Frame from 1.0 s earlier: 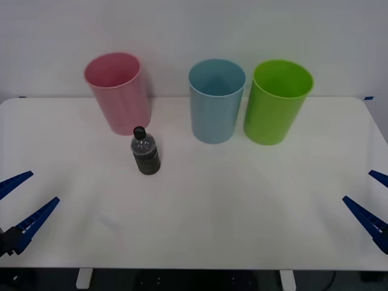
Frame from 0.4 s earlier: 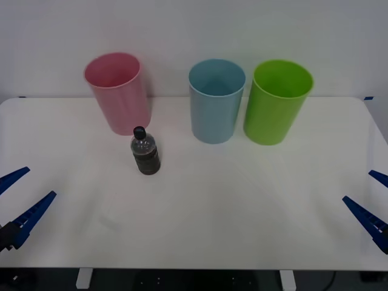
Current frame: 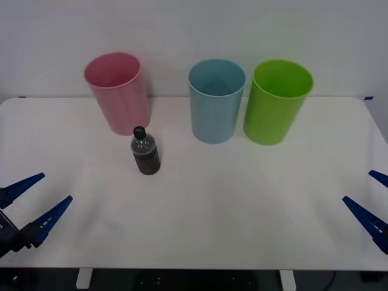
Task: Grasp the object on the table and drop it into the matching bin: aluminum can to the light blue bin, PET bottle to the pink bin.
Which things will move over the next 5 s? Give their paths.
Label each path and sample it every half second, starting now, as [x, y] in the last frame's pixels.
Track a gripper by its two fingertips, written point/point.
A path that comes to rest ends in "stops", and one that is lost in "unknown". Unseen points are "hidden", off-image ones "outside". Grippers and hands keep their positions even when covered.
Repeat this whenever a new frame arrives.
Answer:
PET bottle with black cap and label: [145, 152] [145, 152] [145, 152] [145, 152] [145, 152] [145, 152] [145, 152] [145, 152] [139, 152] [112, 153] [70, 138]
robot's left gripper: [67, 196]/[41, 175] [97, 191]/[70, 174] [119, 184]/[91, 170] [135, 177]/[107, 164] [150, 167]/[124, 155] [159, 159]/[134, 148] [161, 156]/[135, 145] [154, 153]/[143, 148] [148, 152]/[143, 149] [121, 152]/[116, 150] [82, 141]/[76, 139]

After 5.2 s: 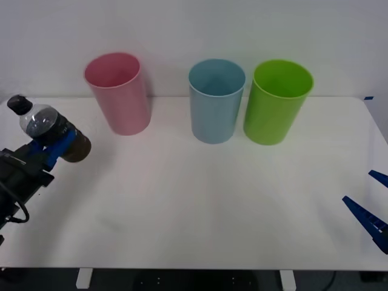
PET bottle with black cap and label: [53, 130] [50, 84] [69, 66] [87, 48] [102, 35] [114, 58] [124, 84] [126, 99] stops
robot's left gripper: [67, 129]/[61, 127] [63, 81]/[58, 80] [79, 53]/[73, 52] [97, 40]/[91, 39] [110, 36]/[104, 35] [116, 35]/[99, 33] [125, 39]/[95, 36] [118, 44]/[89, 42] [102, 58]/[75, 55] [79, 81]/[52, 75] [50, 119]/[22, 108]

